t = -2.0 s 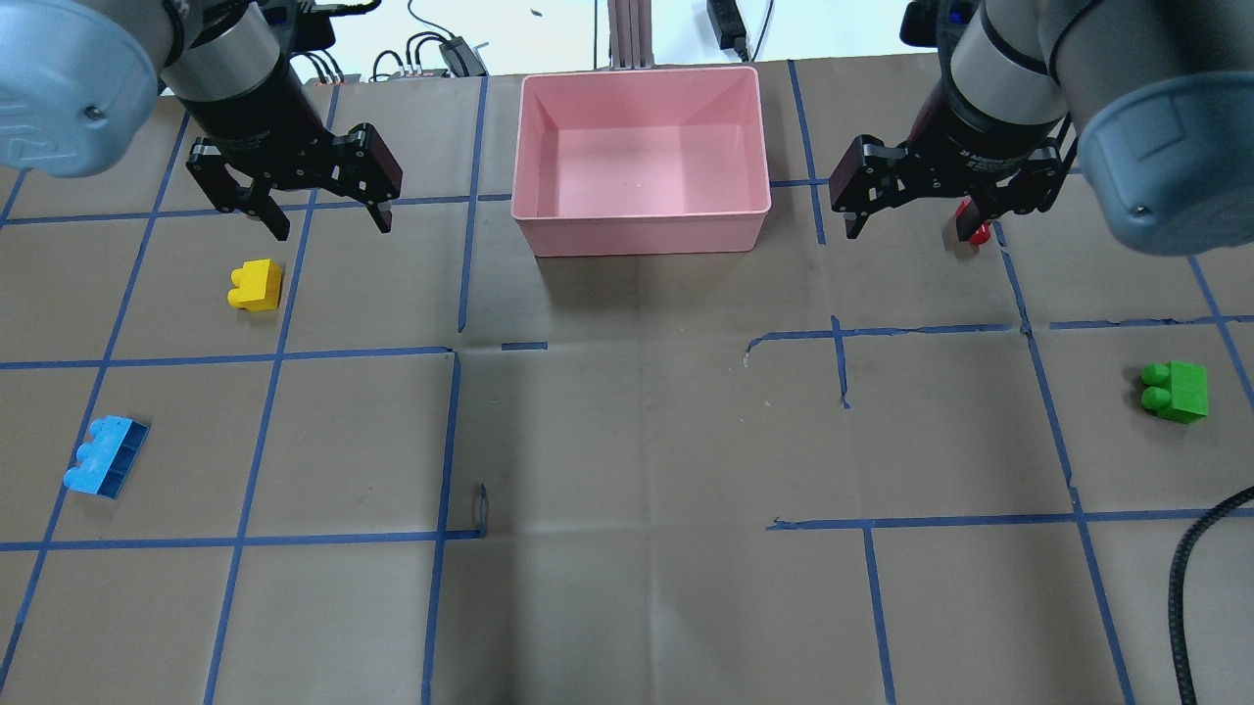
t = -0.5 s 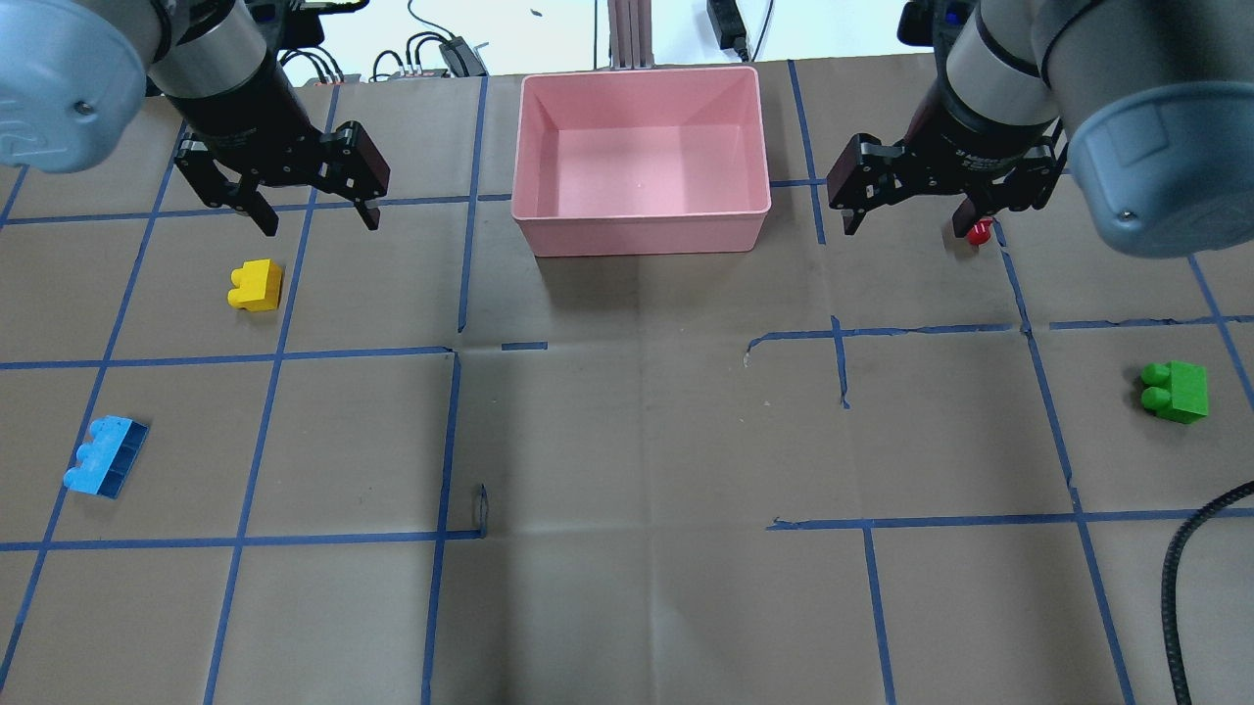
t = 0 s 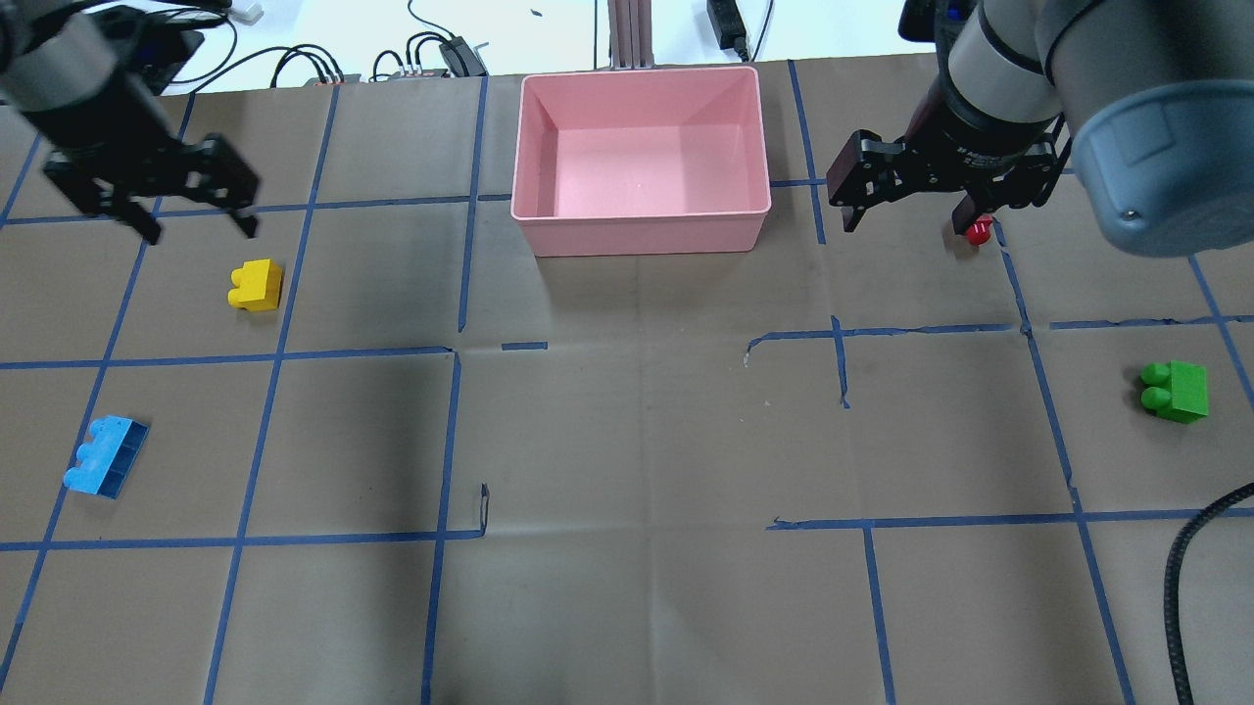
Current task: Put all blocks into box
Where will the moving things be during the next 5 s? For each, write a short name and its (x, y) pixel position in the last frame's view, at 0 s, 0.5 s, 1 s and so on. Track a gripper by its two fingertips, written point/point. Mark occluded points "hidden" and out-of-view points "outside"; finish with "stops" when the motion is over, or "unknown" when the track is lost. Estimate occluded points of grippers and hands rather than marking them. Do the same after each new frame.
blue block: (106, 456) (106, 456) (106, 456) (106, 456) (106, 456) (106, 456) (106, 456) (106, 456) (100, 442) (59, 353) (152, 247)
robot's left gripper: (114, 250)/(202, 243) outside/(47, 297) outside/(16, 338) (10, 373)/(76, 378) (60, 398)/(120, 412) (83, 428)/(137, 448) (90, 442)/(141, 463) (96, 444)/(133, 459) (80, 427)/(116, 441) (41, 345)/(83, 356) (123, 244)/(169, 246)
robot's right gripper: (849, 227)/(949, 229) (859, 210)/(957, 211) (1016, 206)/(1109, 191) (1168, 274)/outside (1167, 325)/(1252, 322) (1156, 366)/(1235, 369) (1144, 373)/(1219, 376) (1155, 381)/(1231, 385) (1153, 385)/(1228, 390) (1147, 388)/(1221, 393) (1148, 390)/(1214, 394)

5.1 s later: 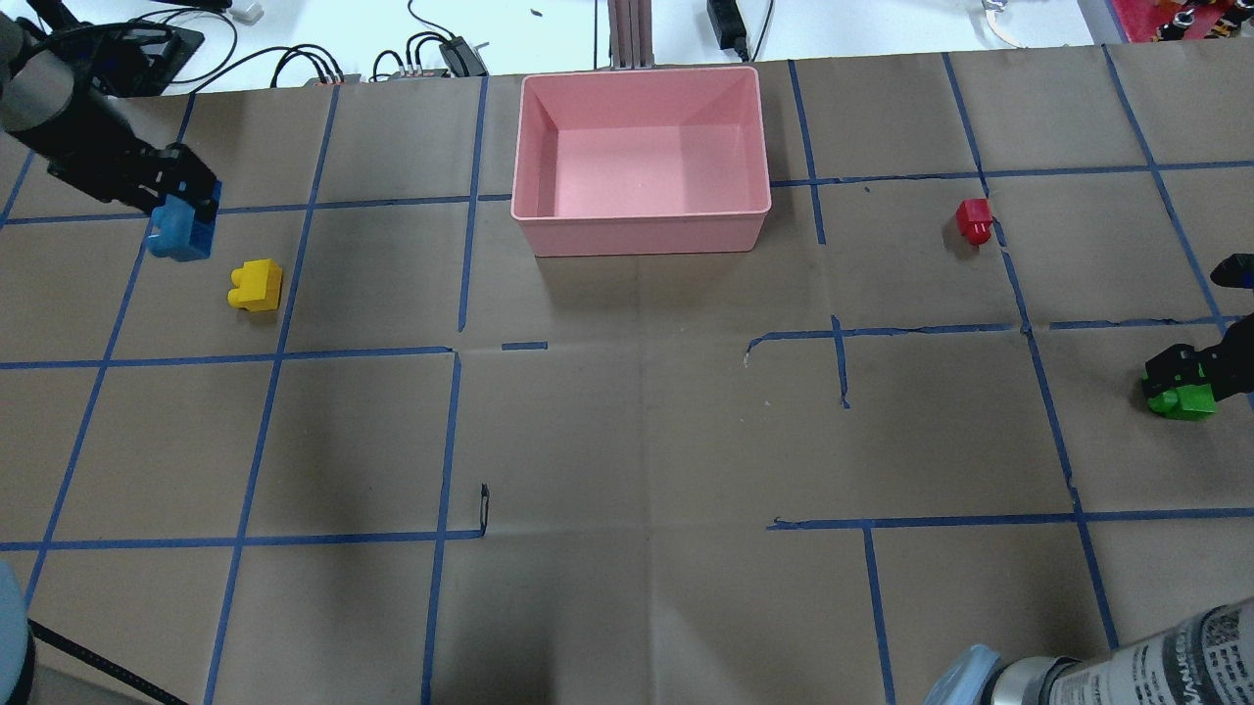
blue block: (182, 221) (364, 122) (499, 129) (565, 154) (581, 181) stops
green block: (1182, 394) (1193, 386) (1219, 321) (1210, 219) (1145, 116) (972, 77) (773, 47) (654, 94) (632, 168) (636, 191) (637, 194)
robot's left gripper: (162, 219)/(208, 218) (339, 117)/(386, 112) (482, 113)/(525, 109) (545, 141)/(587, 136) (529, 119)/(594, 111) (464, 75)/(535, 68) (354, 71)/(425, 67) (218, 120)/(288, 120) (162, 204)/(227, 205) (187, 240)/(250, 237) (211, 262)/(272, 254)
robot's right gripper: (1151, 390)/(1210, 395) (1163, 385)/(1213, 388) (1193, 343)/(1246, 344) (1210, 194)/outside (1110, 118)/(1164, 104) (934, 83)/(985, 69) (715, 50)/(762, 38) (610, 109)/(655, 100) (598, 121)/(661, 110) (661, 91)/(730, 74) (806, 98)/(880, 82)

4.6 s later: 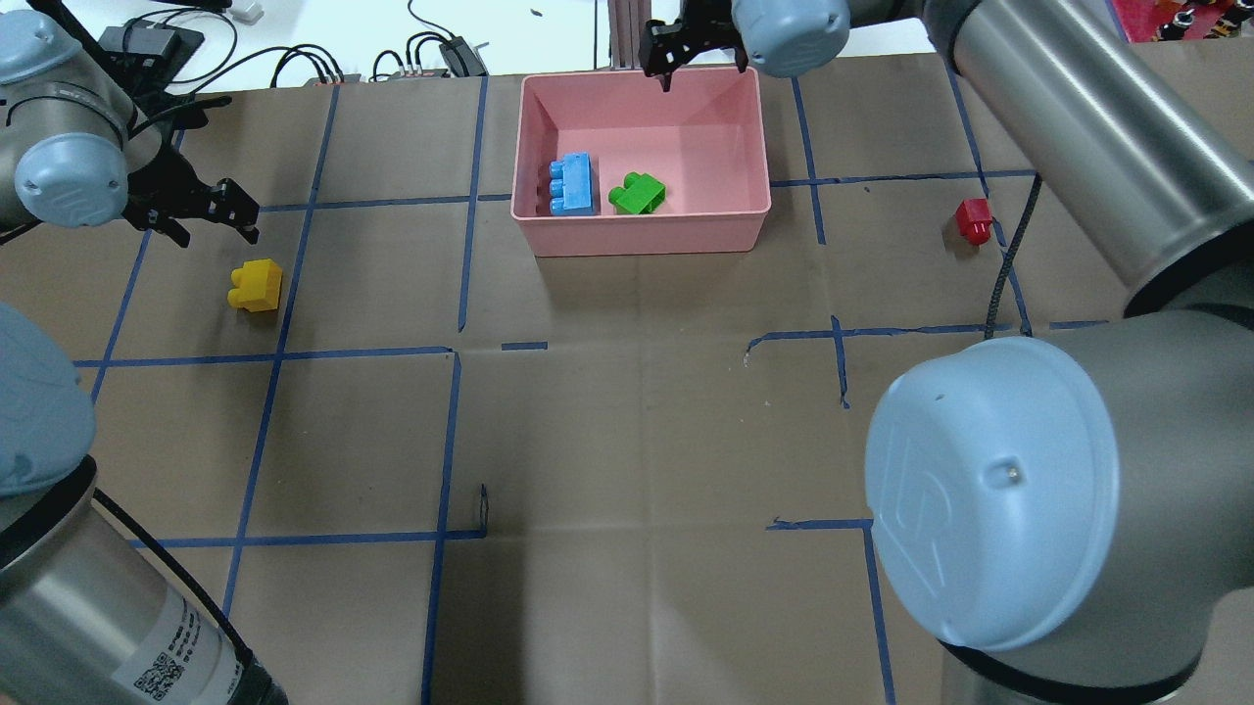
yellow block: (255, 286) (255, 286) (255, 286) (251, 278) (245, 264) (238, 244) (250, 172) (346, 83) (497, 80) (600, 145) (611, 165)
red block: (974, 221) (974, 221) (974, 221) (974, 221) (974, 221) (974, 221) (974, 221) (971, 221) (973, 210) (986, 184) (938, 136)
robot's left gripper: (193, 245)/(256, 241) (214, 267)/(275, 258) (224, 283)/(282, 274) (227, 297)/(285, 289) (243, 290)/(263, 287) (232, 250)/(240, 249) (224, 195)/(232, 194) (348, 87)/(357, 86) (533, 109)/(541, 108) (602, 154)/(618, 152) (520, 110)/(585, 101)
robot's right gripper: (692, 84)/(761, 65) (833, 110)/(908, 96) (931, 179)/(1006, 177) (948, 228)/(1019, 229) (953, 238)/(1021, 241) (951, 229)/(1017, 231) (948, 228)/(1012, 231) (949, 227)/(988, 229) (959, 207)/(984, 207) (968, 191)/(993, 190) (945, 141)/(971, 137)

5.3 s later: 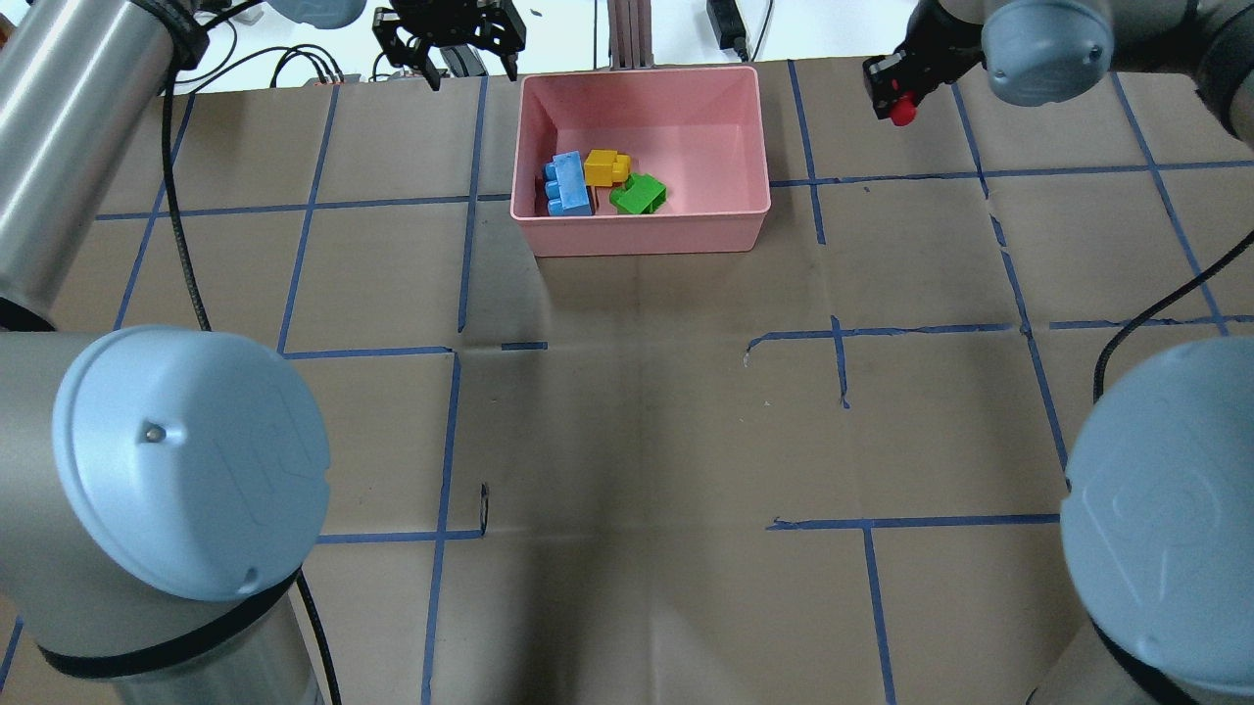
red block: (901, 106) (710, 121) (648, 97) (628, 95) (643, 155) (664, 151) stops
robot's left gripper: (443, 87)/(513, 77) (340, 117)/(417, 112) (292, 173)/(380, 171) (283, 184)/(376, 181) (292, 190)/(386, 192) (293, 202)/(387, 203) stops
robot's right gripper: (874, 117)/(900, 110) (688, 130)/(711, 123) (627, 108)/(654, 101) (606, 74)/(668, 57) (607, 67)/(670, 50) (640, 105)/(708, 92) (712, 142)/(796, 131) (799, 237)/(892, 219) (815, 268)/(910, 252) stops

